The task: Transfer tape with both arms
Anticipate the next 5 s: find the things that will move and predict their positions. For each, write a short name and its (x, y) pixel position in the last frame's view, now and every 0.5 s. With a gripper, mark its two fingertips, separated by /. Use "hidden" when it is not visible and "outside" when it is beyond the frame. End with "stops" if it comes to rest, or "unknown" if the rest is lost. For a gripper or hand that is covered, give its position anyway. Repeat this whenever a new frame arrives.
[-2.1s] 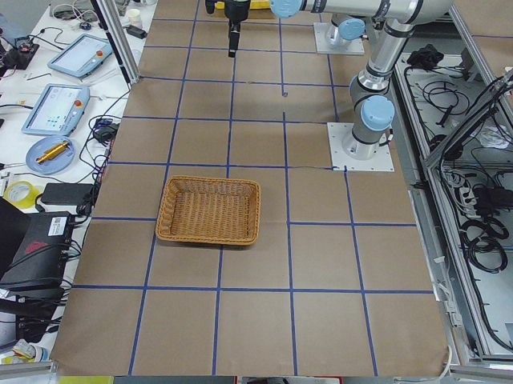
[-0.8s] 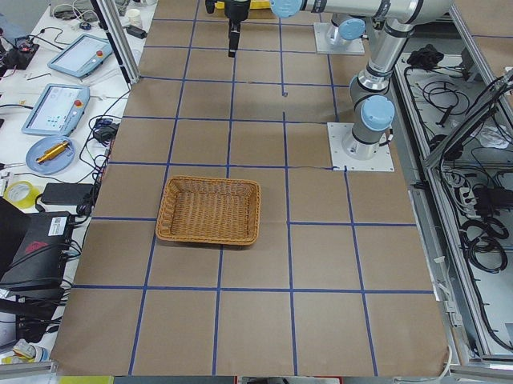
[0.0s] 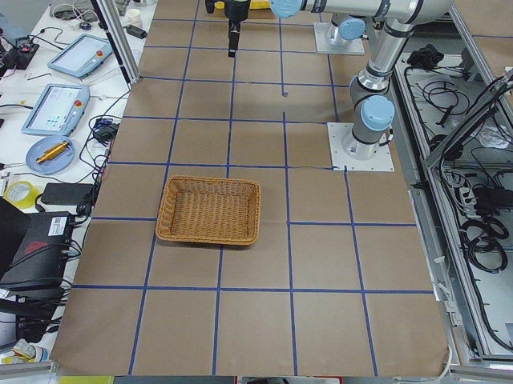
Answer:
robot's right gripper: outside outside outside outside outside outside (251, 1)/outside (250, 2)/outside outside outside outside

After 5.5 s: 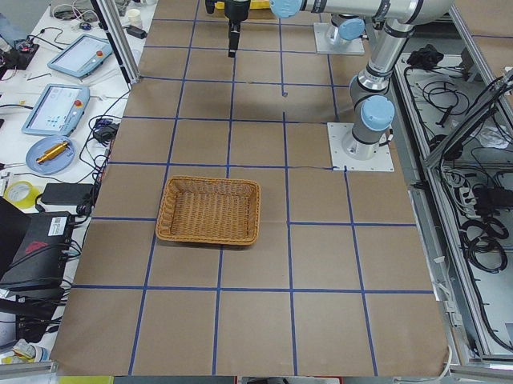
yellow tape roll: hidden (241, 44) (246, 65) (249, 76) (247, 80) (247, 81) (247, 81) (247, 81) (247, 81) (248, 81) (245, 87)
robot's left gripper: (232, 58)/(231, 42) (232, 58)/(232, 42) (232, 58)/(232, 41) (231, 60)/(231, 44) (231, 61)/(231, 45) (230, 69)/(230, 53) (230, 79)/(229, 64) (241, 77)/(240, 64) (246, 90)/(246, 78) (251, 96)/(251, 86) (246, 92)/(246, 89)
robot's right gripper: (234, 26)/(235, 23) (237, 58)/(238, 55) (243, 77)/(245, 75) (245, 84)/(246, 82) (242, 85)/(246, 78) (231, 52)/(238, 43) (242, 14)/(245, 3) (251, 3)/outside (247, 1)/outside (247, 2)/outside outside

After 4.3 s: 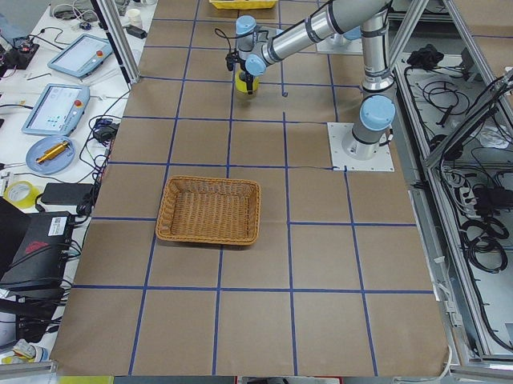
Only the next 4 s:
yellow tape roll: (247, 81) (248, 81) (239, 95) (229, 111) (223, 177) (220, 193) (218, 202) stops
robot's left gripper: (250, 95)/(250, 83) (250, 93)/(250, 89) (237, 94)/(238, 90) (223, 130)/(224, 126) (216, 193)/(218, 188) (212, 217)/(214, 212) (198, 203)/(207, 188) (199, 127)/(207, 111) (239, 65)/(240, 50)

